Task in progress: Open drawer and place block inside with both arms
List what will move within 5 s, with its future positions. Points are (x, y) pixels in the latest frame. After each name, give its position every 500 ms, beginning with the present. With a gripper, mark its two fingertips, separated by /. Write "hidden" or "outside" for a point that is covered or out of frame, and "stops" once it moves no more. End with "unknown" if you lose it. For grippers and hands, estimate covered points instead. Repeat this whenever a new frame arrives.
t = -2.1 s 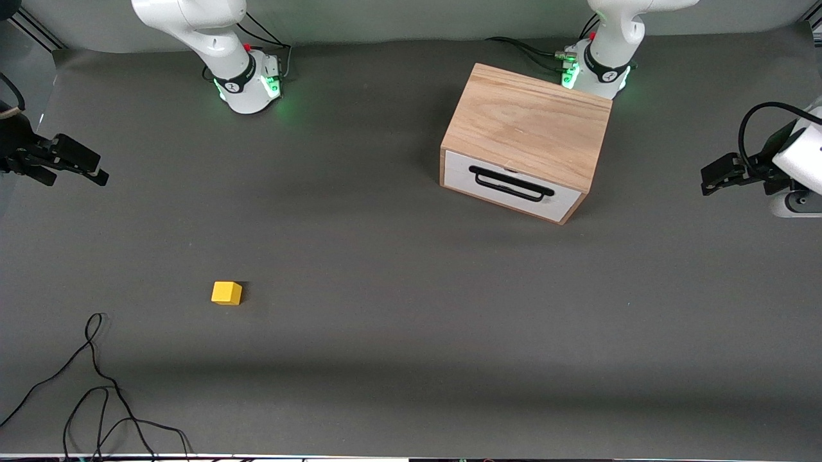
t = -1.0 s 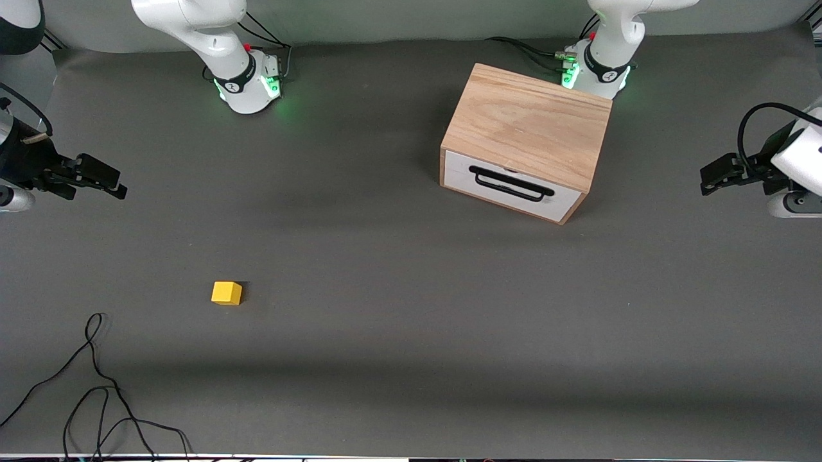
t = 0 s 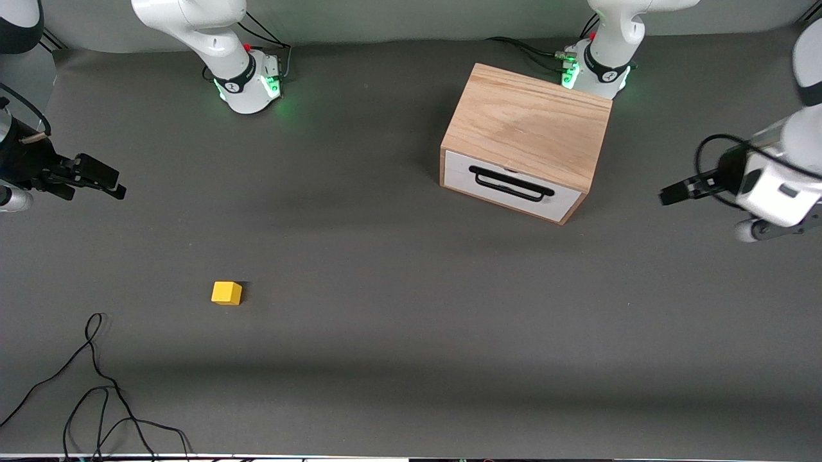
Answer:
robot's left gripper: (662, 199)/(703, 187) (583, 212)/(619, 184) (547, 224)/(569, 189) (523, 228)/(539, 193) (515, 224)/(528, 190) (509, 221)/(521, 191) (512, 221)/(517, 207) (511, 227)/(513, 223) (510, 230)/(512, 225) (505, 250)/(513, 231) (502, 265)/(514, 232)
robot's right gripper: (75, 195)/(122, 195) (75, 195)/(123, 194) (76, 195)/(124, 192) (81, 196)/(128, 193) (84, 197)/(131, 195) (89, 203)/(135, 201) (94, 213)/(139, 211) (96, 215)/(141, 213) (108, 233)/(152, 232) (128, 262)/(170, 260) (164, 280)/(204, 278)

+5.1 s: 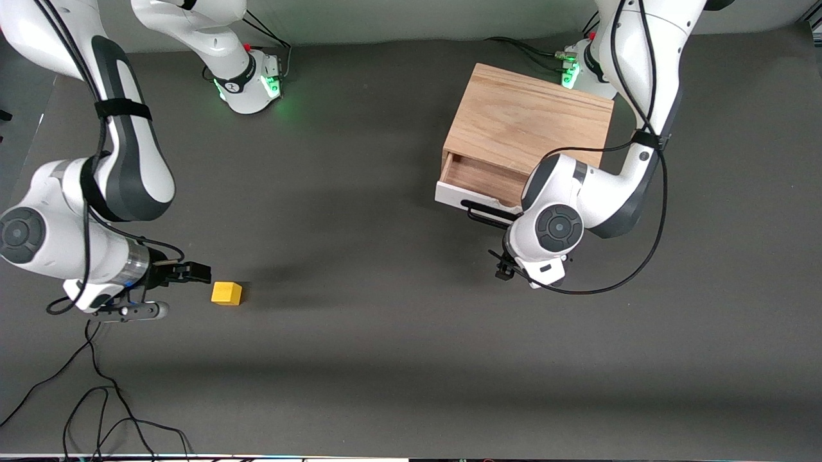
yellow block: (226, 293) (226, 293) (226, 293) (226, 293) (226, 293) (226, 293) (226, 293) (227, 295) (229, 298) (297, 284) (373, 255)
robot's left gripper: (502, 266)/(515, 232) (519, 274)/(534, 239) (531, 279)/(548, 241) (529, 278)/(546, 241) (549, 252)/(570, 214) (618, 225)/(653, 192) (658, 213)/(706, 197) (665, 214)/(690, 207) (656, 214)/(706, 201) (655, 192)/(707, 185) (676, 198)/(730, 196)
robot's right gripper: (168, 282)/(207, 279) (168, 284)/(207, 282) (167, 285)/(206, 282) (167, 285)/(206, 283) (173, 289)/(212, 286) (201, 300)/(236, 299) (209, 292)/(242, 292) (216, 292)/(239, 292) (216, 295)/(236, 297) (271, 292)/(291, 298) (375, 242)/(397, 249)

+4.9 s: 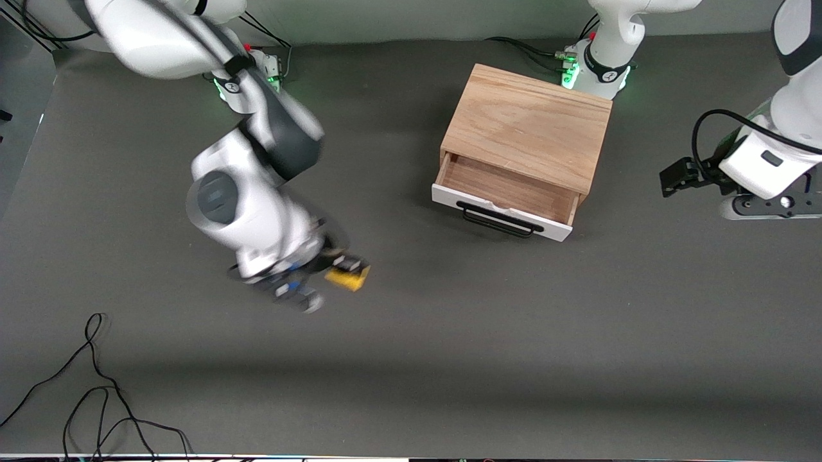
yellow block: (348, 273) (440, 205) (471, 173) (475, 171) (477, 171) (474, 182) stops
robot's left gripper: (667, 192)/(720, 190) (686, 197)/(741, 197) stops
robot's right gripper: (337, 267)/(358, 274) (430, 198)/(453, 203) (457, 177)/(479, 182) (462, 173)/(483, 179) (464, 169)/(485, 175) (461, 181)/(481, 186) (462, 177)/(498, 187) (383, 182)/(426, 196) (221, 224)/(268, 235) (100, 221)/(141, 229) (92, 216)/(135, 223)

